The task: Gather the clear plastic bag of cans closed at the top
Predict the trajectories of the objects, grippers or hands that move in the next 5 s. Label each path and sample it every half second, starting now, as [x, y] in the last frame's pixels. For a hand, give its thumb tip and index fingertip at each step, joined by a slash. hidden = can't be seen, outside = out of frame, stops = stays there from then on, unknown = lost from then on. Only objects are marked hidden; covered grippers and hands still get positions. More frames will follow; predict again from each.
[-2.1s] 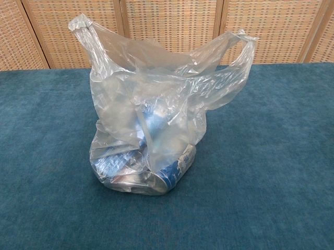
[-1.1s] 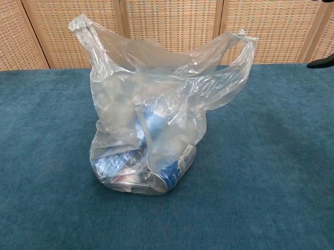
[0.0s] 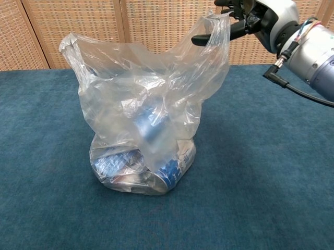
clear plastic bag of cans: [147, 105] [145, 103] [147, 98] [152, 94] [150, 96] [148, 95] [149, 95] [149, 96] [155, 98] [160, 99] [160, 100]
left robot hand: outside outside outside outside outside [0, 35]/[53, 48] [0, 37]/[55, 48] [18, 28]/[78, 39] [45, 9]/[107, 17] [65, 0]/[130, 3] [64, 0]/[126, 0]
right robot hand: [192, 40]/[206, 0] [181, 16]/[198, 0] [202, 2]/[215, 0] [234, 3]/[236, 0] [228, 1]/[230, 0] [224, 0]/[226, 0] [225, 0]/[228, 0] [227, 1]/[229, 0] [228, 2]/[231, 0] [228, 4]/[231, 0] [234, 6]/[233, 0]

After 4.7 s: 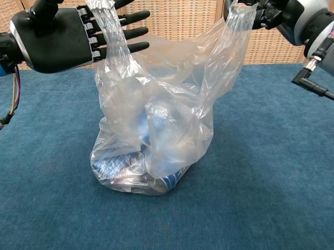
clear plastic bag of cans: [162, 99] [159, 101] [158, 99] [158, 94] [152, 91] [149, 91] [150, 91] [151, 93] [154, 93] [157, 93] [161, 93]
left robot hand: [71, 0]/[137, 0] [59, 0]/[118, 0] [56, 0]/[114, 0] [75, 0]/[134, 0] [102, 4]/[142, 2] [126, 20]/[160, 11] [145, 14]/[175, 5] [184, 9]/[206, 0] [203, 16]/[223, 3] [222, 17]/[239, 3] [240, 7]/[253, 0]
right robot hand: [228, 4]/[231, 0] [238, 8]/[235, 0] [246, 7]/[240, 0] [244, 1]/[245, 0] [237, 0]/[241, 0] outside outside outside outside outside outside

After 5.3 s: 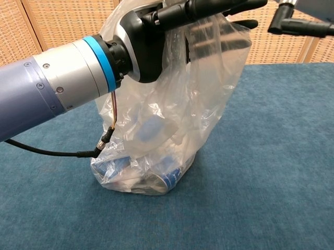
clear plastic bag of cans: [164, 92] [163, 92] [162, 91] [161, 91] [160, 90] [158, 88] [149, 85] [136, 82] [131, 82] [123, 81] [107, 82]
left robot hand: [249, 0]/[261, 0] [246, 0]/[259, 0] [239, 0]/[253, 0] [231, 0]/[247, 0] [222, 0]/[240, 0] [208, 0]/[230, 0] [182, 0]/[207, 0] [154, 0]/[180, 0] [137, 0]/[164, 0] [125, 0]/[152, 0] outside
right robot hand: outside outside outside [214, 9]/[230, 0] [233, 21]/[252, 0] [271, 27]/[287, 0] outside outside outside outside outside

